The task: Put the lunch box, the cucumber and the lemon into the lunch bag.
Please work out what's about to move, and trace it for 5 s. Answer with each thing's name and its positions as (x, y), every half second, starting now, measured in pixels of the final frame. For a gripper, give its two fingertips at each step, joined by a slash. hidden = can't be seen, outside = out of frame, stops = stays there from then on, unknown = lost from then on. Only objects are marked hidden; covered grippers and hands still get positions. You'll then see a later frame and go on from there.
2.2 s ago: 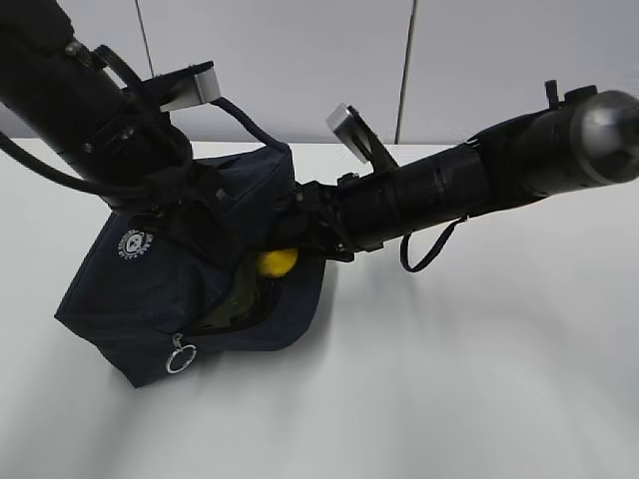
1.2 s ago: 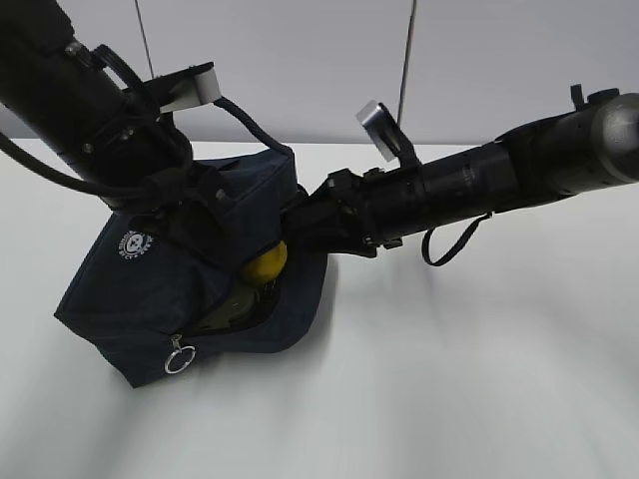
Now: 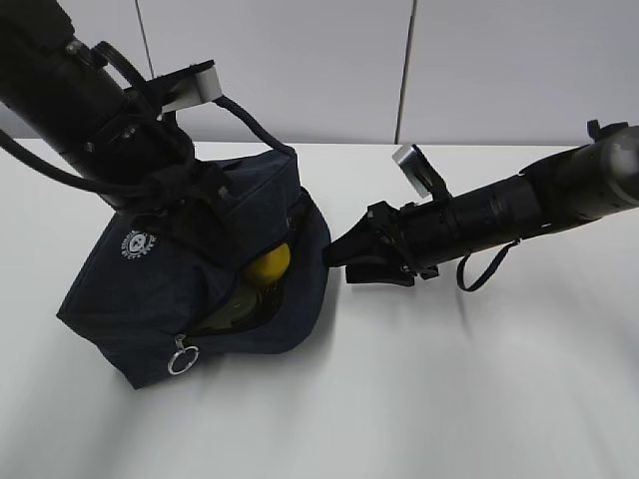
navy lunch bag: (197, 266) (197, 266) (199, 266) (249, 250) (306, 231) (310, 248) (318, 257) (308, 260) (297, 262) (290, 263) (288, 264)
yellow lemon: (266, 262) (266, 262) (269, 258) (297, 233) (323, 215) (329, 220) (348, 237) hidden hidden hidden hidden
robot's left gripper: (227, 259)/(228, 259) (228, 259)/(228, 259) (230, 259)/(230, 259) (266, 241)/(266, 241) (295, 209)/(295, 209) (292, 211)/(293, 211) (315, 236)/(325, 234) (291, 232)/(320, 230) (226, 189)/(256, 194) (165, 128)/(194, 135) (148, 59)/(179, 65)
robot's right gripper: (328, 258)/(347, 273) (301, 263)/(315, 278) (306, 258)/(306, 258) (333, 189)/(334, 189) (354, 167)/(354, 167) (365, 188)/(365, 188) (372, 198)/(372, 198) (359, 186)/(374, 196) (348, 100)/(363, 114) outside outside

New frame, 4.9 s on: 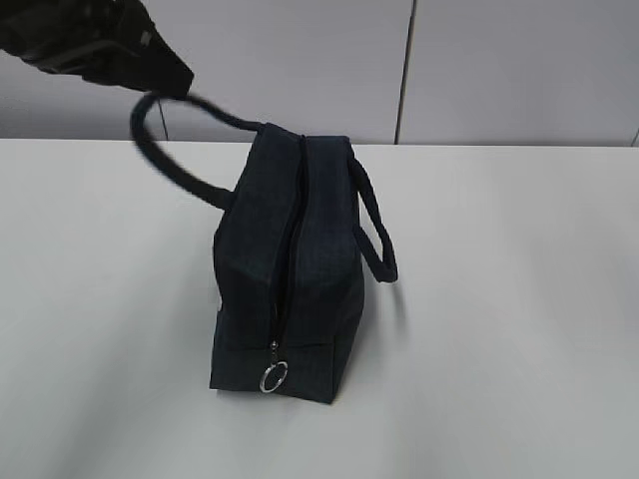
robot's left gripper: (153, 75)/(184, 81) (113, 5)/(146, 11) (46, 56)/(80, 66) (10, 110)/(42, 124) (5, 119)/(37, 134) (6, 125)/(38, 141) stops
robot's right gripper: outside outside outside (606, 85)/(619, 79) (565, 206)/(574, 190) (525, 272)/(536, 257) (392, 328)/(398, 315) (290, 379)/(299, 371) (235, 391)/(282, 373) (242, 373)/(292, 376) (237, 365)/(286, 374)

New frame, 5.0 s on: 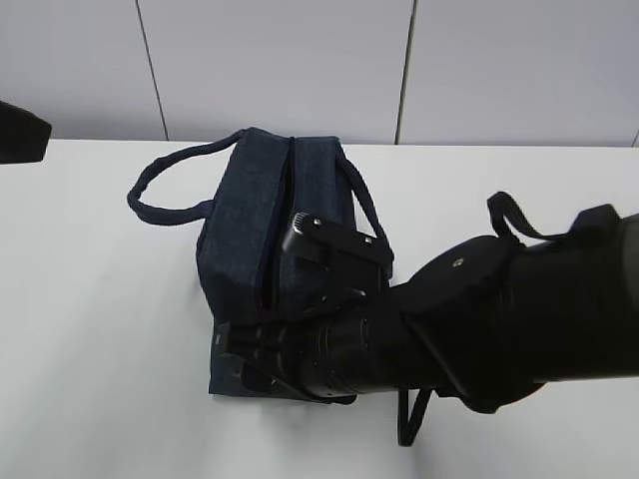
navy lunch bag: (280, 266) (281, 266) (280, 266) (279, 267) (273, 262) (272, 258) (274, 251) (279, 249) (281, 251) (285, 249) (277, 253)
robot's left gripper: (7, 126)/(35, 139) (7, 122)/(34, 134) (8, 117)/(35, 130) (8, 116)/(35, 128) (8, 115)/(35, 127) (8, 115)/(35, 127) (8, 115)/(35, 127) (8, 115)/(35, 127) (8, 115)/(35, 127) (11, 123)/(38, 135) (20, 142)/(46, 154)
robot's right gripper: (236, 364)/(285, 373) (248, 363)/(290, 373) (256, 366)/(281, 371) (255, 370)/(280, 377) (231, 363)/(271, 375) (246, 363)/(253, 365) (246, 353)/(246, 353) (276, 372)/(276, 372) (276, 338)/(276, 338) (278, 302)/(278, 302) (291, 272)/(291, 272)

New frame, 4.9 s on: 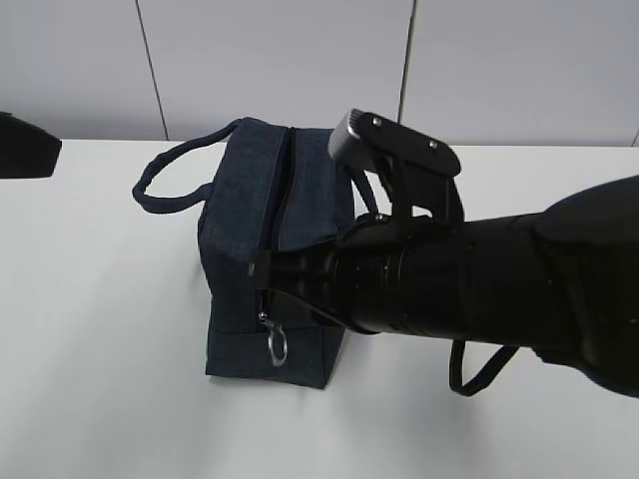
navy lunch bag: (277, 253) (277, 253) (277, 253) (277, 253) (281, 250) (286, 245) (286, 242) (283, 242) (278, 243) (273, 247) (267, 252)
robot's left gripper: (18, 141)/(45, 154) (22, 142)/(48, 154) (22, 143)/(48, 154) (23, 143)/(49, 154) (23, 143)/(49, 154) (23, 143)/(49, 154) (23, 143)/(49, 154) (23, 142)/(49, 154) (23, 138)/(49, 149) (54, 166)/(80, 176) (99, 203)/(124, 212)
robot's right gripper: (285, 284)/(285, 284) (288, 267)/(288, 267) (233, 389)/(270, 385) (237, 341)/(279, 343) (244, 324)/(285, 330) (273, 322)/(279, 323) (277, 322)/(277, 322) (259, 298)/(259, 298) (249, 294)/(249, 294) (262, 277)/(262, 277) (269, 262)/(269, 262)

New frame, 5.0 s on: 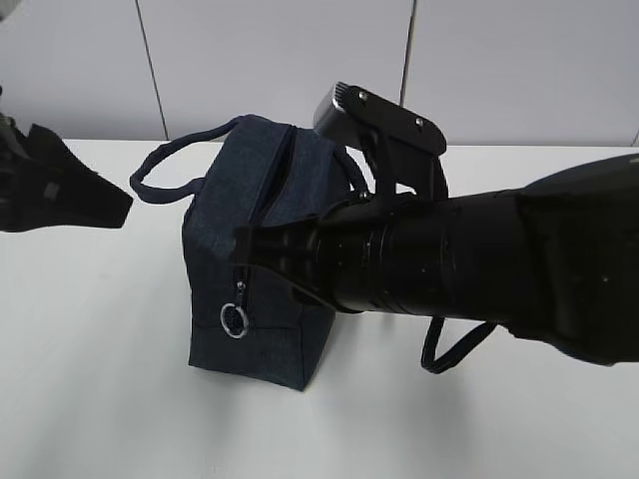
robot's left gripper: (99, 203)/(124, 212) (113, 206)/(137, 214) (112, 208)/(137, 216) (112, 208)/(137, 216) (112, 208)/(137, 217) (112, 208)/(137, 217) (112, 211)/(136, 221) (112, 214)/(135, 223) stops
robot's right gripper: (269, 262)/(269, 262) (249, 280)/(249, 280) (208, 371)/(241, 344) (223, 376)/(251, 341) (232, 359)/(263, 330) (246, 346)/(276, 318) (226, 336)/(257, 310) (222, 351)/(251, 328) (240, 333)/(240, 333) (234, 295)/(234, 295) (251, 244)/(251, 244)

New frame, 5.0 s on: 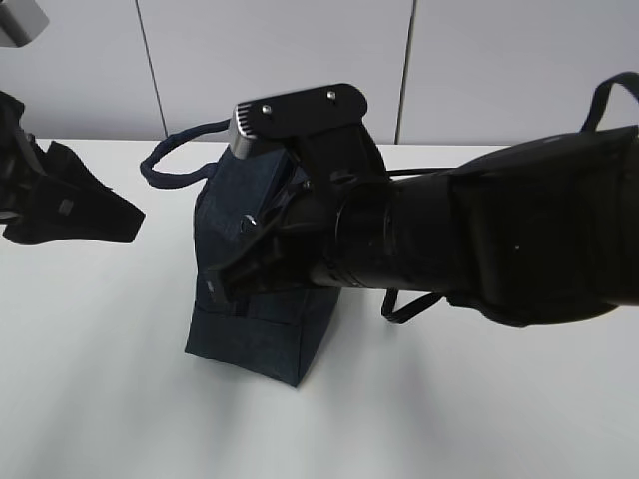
navy lunch bag: (272, 249) (275, 244) (275, 242) (275, 242) (276, 242) (277, 241) (281, 242) (284, 245) (283, 251) (272, 259) (250, 264)
robot's left gripper: (111, 216)/(135, 226) (112, 216)/(135, 225) (141, 241)/(164, 249) (170, 227)/(205, 233) (199, 229)/(230, 240) (232, 242)/(235, 243) (239, 253)/(240, 253) (243, 263)/(243, 263) (246, 269)/(246, 269) (225, 279)/(226, 279) (199, 273)/(200, 273)
robot's right gripper: (251, 244)/(251, 244) (272, 200)/(272, 200) (272, 184)/(272, 184) (272, 185)/(272, 185) (276, 184)/(276, 184) (277, 183)/(277, 183) (273, 158)/(273, 158) (295, 131)/(295, 131) (296, 121)/(296, 121) (276, 128)/(276, 128) (256, 113)/(256, 113)

